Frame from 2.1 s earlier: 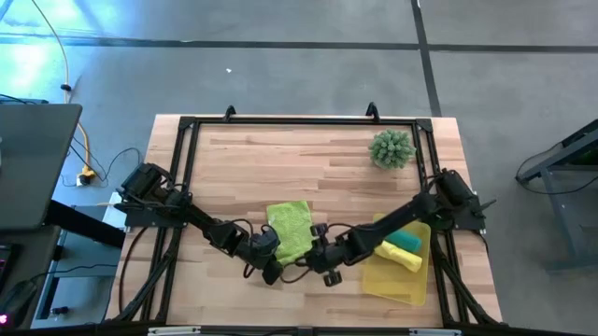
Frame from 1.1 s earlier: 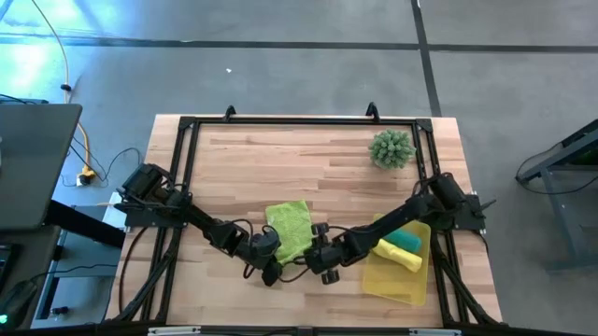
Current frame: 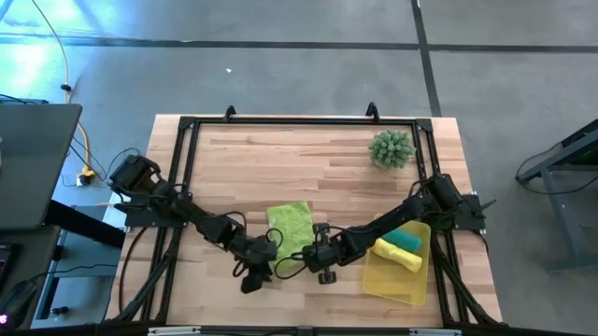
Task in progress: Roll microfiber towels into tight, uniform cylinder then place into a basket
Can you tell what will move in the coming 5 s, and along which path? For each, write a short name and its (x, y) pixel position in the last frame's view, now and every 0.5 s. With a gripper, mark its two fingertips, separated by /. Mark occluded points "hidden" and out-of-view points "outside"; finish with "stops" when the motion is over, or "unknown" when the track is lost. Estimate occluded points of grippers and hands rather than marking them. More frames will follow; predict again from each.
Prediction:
light green microfiber towel: (291, 236) (291, 237) (291, 237) (291, 237) (286, 244) (281, 247) stops
robot's left gripper: (271, 275)/(271, 281) (280, 270)/(278, 278) (282, 263)/(279, 276) (281, 253)/(281, 265) (281, 276)/(281, 277) (280, 279)/(281, 280) (271, 270)/(272, 271) stops
robot's right gripper: (315, 255)/(315, 254) (315, 255)/(315, 255) (313, 257)/(313, 257) (312, 258)/(312, 258) (312, 268)/(312, 267) (305, 262)/(305, 262) (302, 264)/(302, 259) (306, 278)/(301, 270) (301, 269)/(298, 262) (300, 275)/(296, 267) (296, 266)/(293, 258)

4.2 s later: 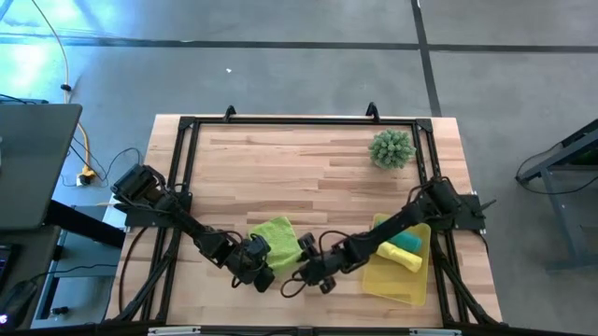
light green microfiber towel: (278, 245) (278, 245) (278, 245) (278, 246) (279, 248) (280, 252) (281, 254) (281, 253) (281, 253) (280, 255) (275, 261)
robot's left gripper: (269, 269)/(269, 270) (269, 269)/(270, 270) (269, 269)/(270, 270) (270, 269)/(271, 271) (264, 273)/(265, 278) (259, 277)/(258, 283) (272, 284)/(270, 293) (276, 270)/(274, 282) (270, 265)/(270, 275) (268, 278)/(268, 279) (265, 281)/(265, 281)

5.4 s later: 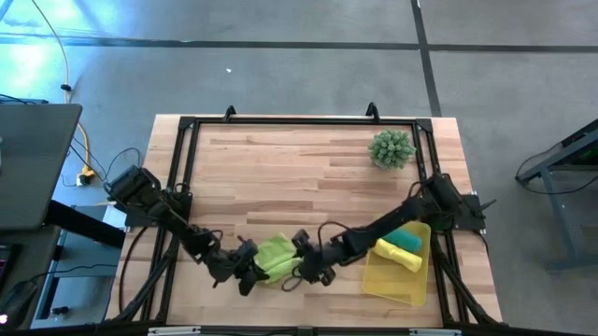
robot's left gripper: (264, 280)/(264, 280) (264, 280)/(264, 280) (264, 280)/(264, 281) (258, 286)/(258, 289) (247, 284)/(246, 289) (263, 270)/(262, 277) (276, 271)/(275, 283) (269, 270)/(269, 279) (265, 272)/(265, 275) stops
robot's right gripper: (299, 267)/(293, 258) (302, 278)/(298, 268) (295, 263)/(292, 253) (296, 265)/(295, 264) (305, 273)/(305, 273) (301, 268)/(301, 268) (300, 266)/(300, 266) (296, 267)/(295, 263) (295, 276)/(289, 269) (290, 267)/(286, 259) (293, 273)/(290, 265)

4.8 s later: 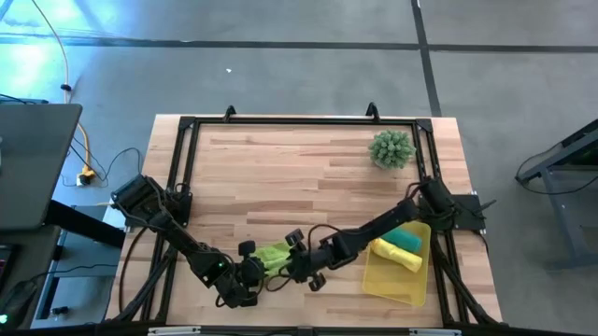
robot's left gripper: (266, 273)/(266, 275) (266, 273)/(266, 275) (266, 272)/(266, 275) (266, 274)/(267, 278) (256, 280)/(256, 284) (262, 273)/(262, 277) (269, 264)/(269, 267) (262, 262)/(262, 269) (267, 257)/(264, 270) (259, 253)/(259, 264) (256, 258)/(256, 259)

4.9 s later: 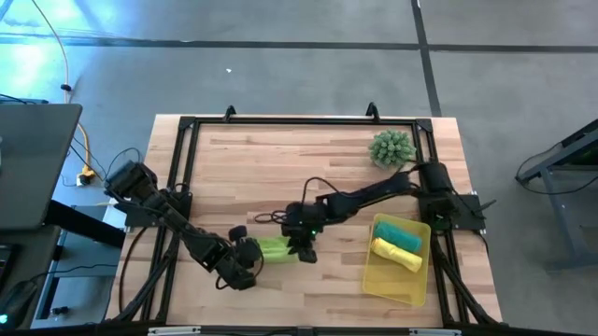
robot's left gripper: (256, 258)/(256, 258) (258, 259)/(258, 261) (259, 263)/(260, 265) (260, 265)/(260, 266) (260, 265)/(261, 266) (260, 265)/(261, 266) (260, 263)/(261, 266) (254, 257)/(253, 261) (258, 268)/(258, 271) (272, 258)/(271, 267) (271, 254)/(269, 265)

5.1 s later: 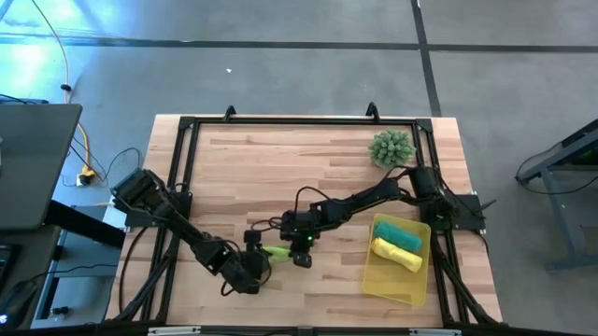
light green microfiber towel: (278, 254) (278, 256) (278, 257) (278, 257) (278, 256) (294, 248) (335, 238) (372, 251) (391, 272) stops
robot's left gripper: (270, 255)/(269, 266) (268, 256)/(270, 267) (267, 258)/(268, 269) (267, 258)/(269, 268) (266, 262)/(267, 273) (252, 271)/(252, 282) (251, 274)/(251, 285) (252, 272)/(253, 283) (256, 266)/(258, 277) stops
robot's right gripper: (293, 256)/(293, 255) (289, 269)/(285, 261) (279, 271)/(275, 258) (278, 266)/(274, 253) (281, 256)/(280, 253) (292, 251)/(292, 251) (331, 244)/(331, 243) (388, 253)/(388, 253) (395, 273)/(395, 273) (396, 277)/(399, 268) (402, 274)/(406, 259)

